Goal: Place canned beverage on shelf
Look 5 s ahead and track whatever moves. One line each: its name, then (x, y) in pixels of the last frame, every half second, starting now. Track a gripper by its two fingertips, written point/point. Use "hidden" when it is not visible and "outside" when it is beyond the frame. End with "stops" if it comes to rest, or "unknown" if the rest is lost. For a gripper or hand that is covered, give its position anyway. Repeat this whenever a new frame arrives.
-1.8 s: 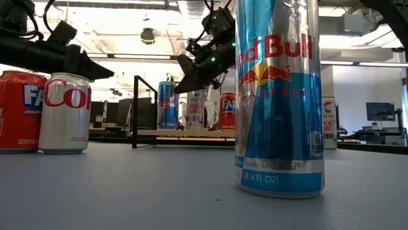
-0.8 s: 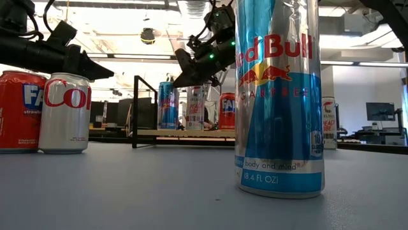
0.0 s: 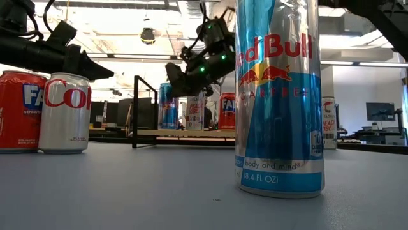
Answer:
robot's right gripper: (168, 93)/(168, 93) (163, 84)/(163, 84) (206, 36)/(206, 36) outside (327, 22)/(327, 22) (328, 50)/(328, 50) (277, 53)/(277, 53) outside outside outside outside

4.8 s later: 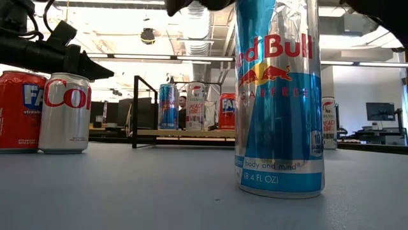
white Celsius Peach Vibe can: hidden hidden hidden hidden hidden hidden hidden hidden (207, 63) (194, 84) (193, 102)
robot's right gripper: outside outside outside outside outside outside outside outside (207, 1)/(207, 13) (192, 59)/(196, 66) (187, 81)/(193, 85)

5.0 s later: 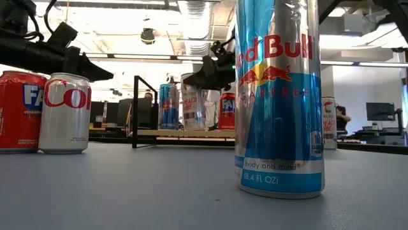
robot's right gripper: (187, 81)/(193, 85) (186, 81)/(194, 85) (191, 61)/(200, 67) (192, 27)/(199, 38) (190, 31)/(195, 41) (189, 33)/(194, 43) (188, 32)/(194, 42) (187, 29)/(193, 41) (191, 64)/(191, 65) (197, 99)/(197, 99) (198, 97)/(198, 97)

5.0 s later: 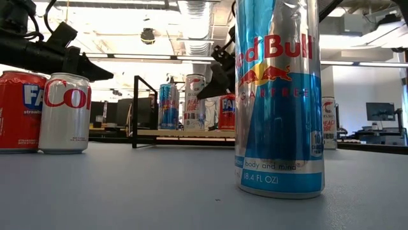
robot's right gripper: (198, 97)/(198, 97) (199, 94)/(199, 94) (190, 94)/(190, 94) (183, 94)/(183, 94) (180, 87)/(180, 87) (238, 49)/(238, 49) (264, 25)/(264, 25) outside outside outside/(150, 10) outside/(148, 12)

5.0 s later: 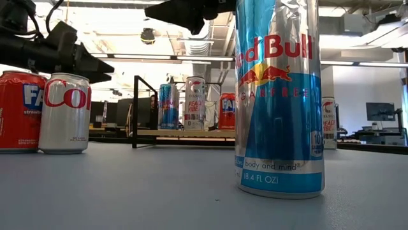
red Fanta strawberry can: (19, 112) (19, 112) (19, 112) (19, 112) (19, 112) (19, 112) (21, 112) (29, 104) (79, 45) (159, 53) (179, 100)
robot's left gripper: (112, 76)/(115, 69) (106, 46)/(105, 32) (68, 54)/(56, 38) (51, 54)/(36, 35) (52, 63)/(38, 46) (50, 72)/(29, 53) (34, 106)/(9, 95) (37, 100)/(16, 92) (83, 41)/(70, 33) (169, 47)/(154, 39) (188, 98)/(172, 91)
robot's right gripper: outside/(148, 12) outside/(149, 17) outside/(149, 17) (149, 8)/(152, 27) (150, 12)/(152, 29) (151, 12)/(152, 29) (151, 14)/(153, 31) (151, 14)/(153, 32) outside/(196, 12) (248, 24)/(244, 35) (259, 53)/(255, 63)

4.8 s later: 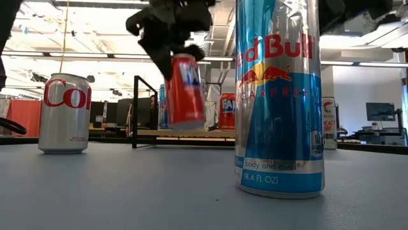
red Fanta strawberry can: (184, 92) (171, 112) (168, 116) (166, 118) (166, 118) (166, 118) (166, 118) (166, 118) (184, 110) (206, 99) (194, 102)
robot's left gripper: (189, 85)/(173, 78) (182, 104)/(166, 95) (192, 93)/(174, 82) (160, 68)/(149, 57) (153, 79)/(166, 69) (162, 80)/(180, 70) (166, 92)/(190, 86) (161, 112)/(185, 112) (171, 113)/(183, 111) (218, 93)/(208, 89) (202, 100)/(187, 94)
robot's right gripper: (258, 46)/(254, 57) (255, 45)/(251, 55) (253, 39)/(249, 51) (252, 38)/(248, 50) (251, 35)/(247, 47) (253, 37)/(248, 49) (267, 43)/(256, 55) (277, 51)/(262, 61) (276, 51)/(262, 61) (287, 41)/(272, 54) (281, 40)/(268, 53)

